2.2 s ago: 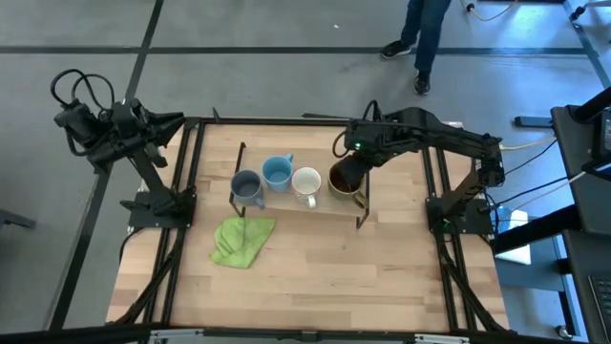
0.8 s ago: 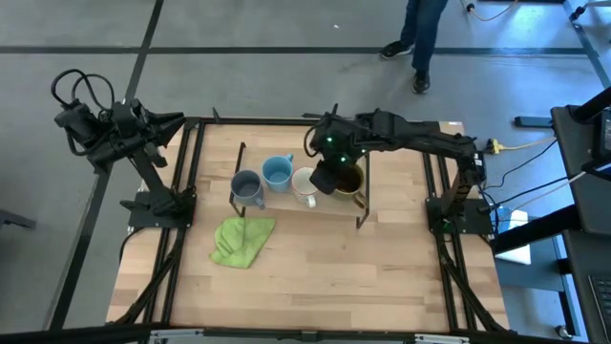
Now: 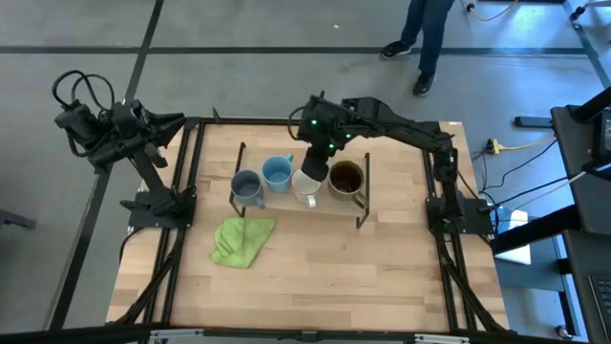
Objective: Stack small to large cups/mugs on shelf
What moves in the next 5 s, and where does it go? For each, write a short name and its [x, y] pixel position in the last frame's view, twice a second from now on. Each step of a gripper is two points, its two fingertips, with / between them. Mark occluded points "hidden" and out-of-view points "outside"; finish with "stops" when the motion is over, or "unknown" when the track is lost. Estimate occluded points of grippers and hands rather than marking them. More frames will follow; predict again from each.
robot's right gripper: [304, 161]/[305, 158] [312, 166]/[313, 163] [313, 171]/[314, 168] [313, 173]/[314, 170] [310, 174]/[312, 171] [311, 173]/[312, 170] [311, 175]/[312, 172] [314, 172]/[315, 169] [308, 176]/[309, 173] [311, 166]/[312, 163] [315, 168]/[317, 162]

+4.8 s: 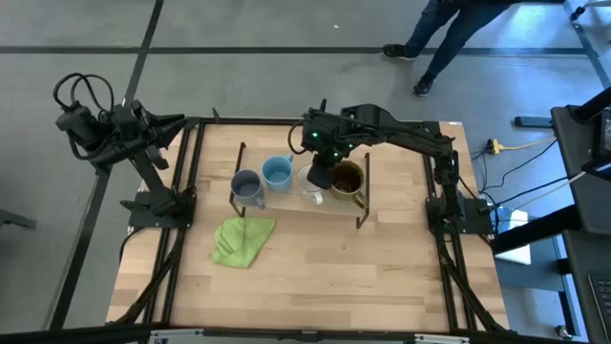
robot's right gripper: [314, 166]/[315, 162] [315, 169]/[318, 161] [315, 171]/[318, 163] [313, 172]/[317, 164] [314, 170]/[316, 164] [315, 165]/[316, 163] [314, 163]/[315, 161] [314, 169]/[316, 164] [321, 156]/[325, 148] [336, 134]/[341, 127] [346, 146]/[353, 141]

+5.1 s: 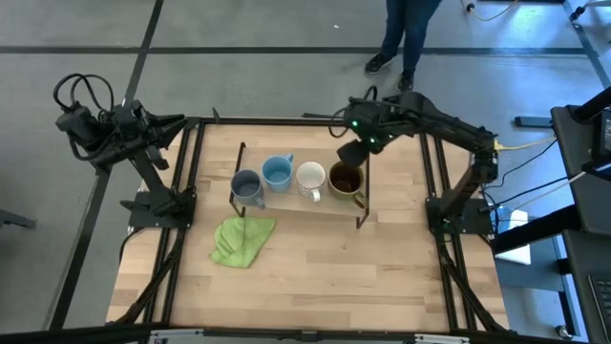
robot's right gripper: [352, 154]/[359, 149] [366, 161]/[373, 156] [363, 166]/[370, 161] [362, 170]/[369, 166] [363, 164]/[370, 159] [362, 169]/[370, 164] [359, 167]/[366, 163] [361, 174]/[368, 169] [353, 175]/[361, 171] [355, 180]/[363, 177] [359, 180]/[367, 176]

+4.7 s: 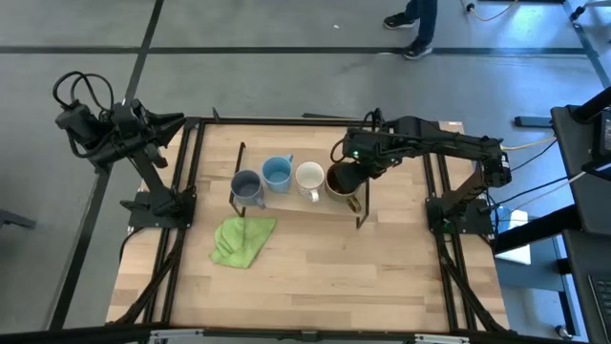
robot's left gripper: [186, 116]/[187, 120] [186, 116]/[188, 120] [186, 116]/[188, 120] [186, 116]/[188, 120] [187, 119]/[188, 123] [192, 137]/[192, 142] [197, 145]/[196, 149] [127, 113]/[122, 119] [80, 172]/[75, 177] [153, 155]/[148, 159] [148, 198]/[143, 201]
robot's right gripper: [352, 180]/[360, 176] [362, 180]/[370, 176] [358, 179]/[366, 176] [353, 172]/[361, 169] [304, 157]/[309, 152] [288, 154]/[292, 148] [286, 147]/[290, 141] [289, 139]/[294, 133] [285, 140]/[289, 134] [280, 130]/[283, 124] [278, 126]/[281, 120]

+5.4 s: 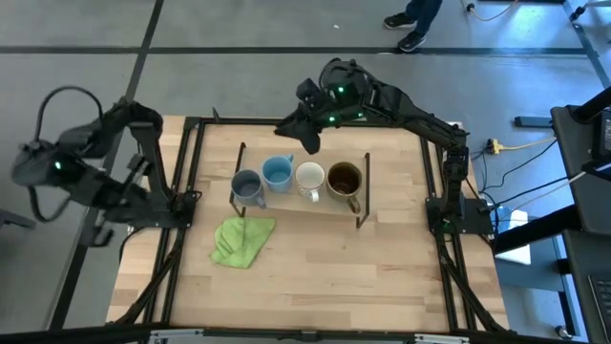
robot's left gripper: [159, 222]/[158, 223] [225, 139]/[225, 139] [215, 156]/[215, 156] [238, 155]/[238, 155] [237, 166]/[237, 166] [237, 169]/[237, 170] [239, 170]/[239, 170] [240, 170]/[240, 173] [239, 171]/[239, 174] [241, 173]/[241, 176] [244, 166]/[244, 167]
robot's right gripper: [275, 133]/[277, 127] [275, 131]/[275, 119] [299, 116]/[303, 107] [311, 115]/[317, 107] [315, 112]/[321, 105] [316, 113]/[322, 105] [316, 113]/[322, 105] [316, 113]/[322, 105] [316, 113]/[322, 105] [317, 111]/[323, 104] [318, 108]/[325, 101]

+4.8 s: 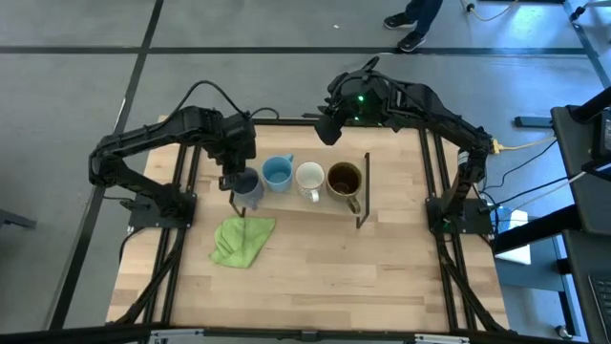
robot's left gripper: [243, 169]/[243, 171] [244, 165]/[244, 166] [246, 157]/[246, 158] [247, 165]/[247, 165] [248, 160]/[248, 161] [248, 160]/[248, 161] [252, 150]/[252, 154] [255, 158]/[254, 162] [255, 155]/[254, 159] [259, 151]/[258, 155] [259, 153]/[259, 156]
robot's right gripper: [318, 108]/[324, 101] [318, 108]/[325, 101] [317, 112]/[324, 105] [315, 113]/[321, 106] [316, 110]/[322, 103] [315, 111]/[322, 104] [316, 110]/[322, 103] [301, 115]/[306, 107] [300, 128]/[304, 118] [360, 109]/[368, 104] [384, 172]/[384, 171]

